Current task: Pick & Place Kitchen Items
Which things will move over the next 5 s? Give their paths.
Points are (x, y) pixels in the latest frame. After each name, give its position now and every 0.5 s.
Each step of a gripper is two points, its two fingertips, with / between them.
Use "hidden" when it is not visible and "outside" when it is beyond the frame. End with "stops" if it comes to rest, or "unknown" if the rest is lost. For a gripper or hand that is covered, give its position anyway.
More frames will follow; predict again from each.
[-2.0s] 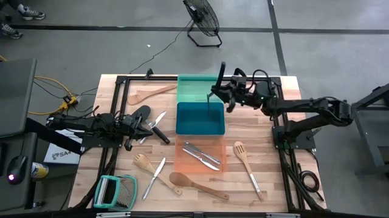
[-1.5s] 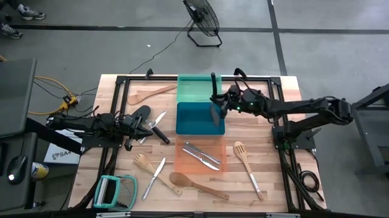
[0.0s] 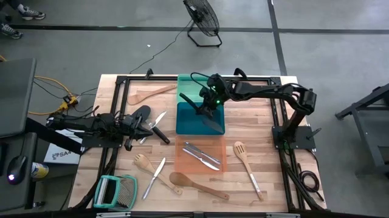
robot's right gripper: (196, 114)/(197, 112) (196, 116)/(196, 115) (195, 116)/(196, 115) (195, 116)/(196, 114) (195, 116)/(196, 113) (215, 114)/(218, 111) (242, 131)/(246, 128) (249, 148)/(256, 143) (249, 161)/(258, 157) (245, 169)/(254, 164) (244, 169)/(252, 164)

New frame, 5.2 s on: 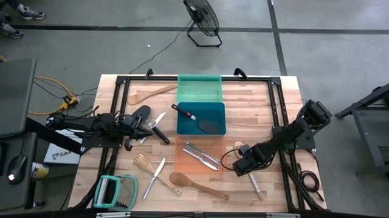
slotted wooden spoon: (248, 168) (248, 168) (248, 168) (245, 165) (241, 157) (238, 148) (230, 129) (220, 107) (211, 85) (208, 81) (205, 76)
robot's right gripper: (244, 169)/(252, 164) (246, 169)/(250, 167) (247, 168)/(249, 167) (243, 164)/(246, 163) (244, 159)/(246, 158) (240, 149)/(242, 148) (229, 138)/(232, 137) (217, 111)/(220, 110) (212, 91)/(214, 89) (212, 83)/(214, 80) (208, 84)/(209, 82)

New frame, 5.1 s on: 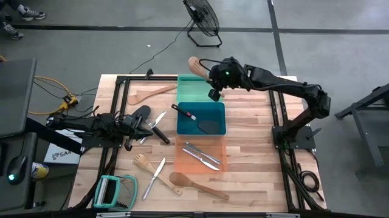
slotted wooden spoon: (205, 75) (199, 71) (199, 74) (199, 77) (198, 79) (197, 81) stops
robot's right gripper: (208, 82)/(209, 79) (201, 77)/(202, 75) (200, 81)/(202, 79) (201, 83)/(203, 81) (201, 85)/(202, 83) (199, 86)/(201, 82) (198, 86)/(201, 82) (197, 108)/(199, 101) (205, 138)/(205, 127) (213, 176)/(212, 164) (219, 198)/(218, 185)

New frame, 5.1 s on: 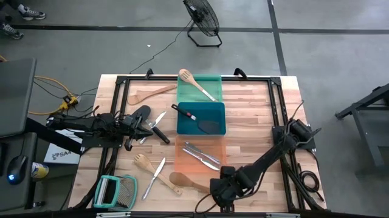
solid brown wooden spoon: (196, 185) (196, 185) (196, 185) (196, 185) (196, 184) (196, 184) (192, 182) (185, 170) (180, 152) (179, 136) (189, 123)
robot's right gripper: (221, 199)/(221, 186) (223, 201)/(226, 189) (222, 198)/(225, 188) (225, 194)/(226, 190) (226, 195)/(227, 191) (226, 195)/(227, 191) (222, 196)/(223, 192) (213, 184)/(214, 180) (205, 163)/(206, 159) (206, 152)/(206, 148) (212, 139)/(212, 135)

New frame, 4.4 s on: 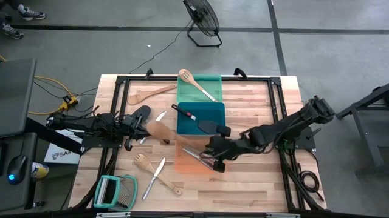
solid brown wooden spoon: (176, 138) (188, 128) (193, 99) (196, 81) (196, 75) (197, 79) (198, 80) (198, 84) stops
robot's right gripper: (206, 152)/(206, 148) (211, 142)/(211, 139) (214, 119)/(214, 116) (221, 98)/(222, 95) (214, 93)/(215, 91) (217, 97)/(218, 95) (217, 98)/(219, 95) (216, 98)/(219, 94) (213, 101)/(216, 97) (222, 124)/(223, 119) (237, 136)/(237, 131)

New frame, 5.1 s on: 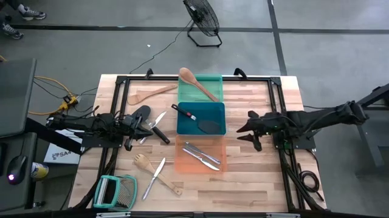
robot's left gripper: (152, 134)/(152, 134) (152, 134)/(152, 134) (152, 134)/(152, 134) (152, 134)/(152, 134) (152, 134)/(152, 134) (152, 134)/(152, 134) (152, 134)/(152, 134) (152, 134)/(152, 134) (152, 134)/(152, 134) (152, 132)/(152, 132) (149, 119)/(150, 122)
robot's right gripper: (237, 138)/(237, 132) (240, 136)/(239, 130) (244, 136)/(242, 130) (245, 133)/(244, 127) (244, 129)/(243, 123) stops

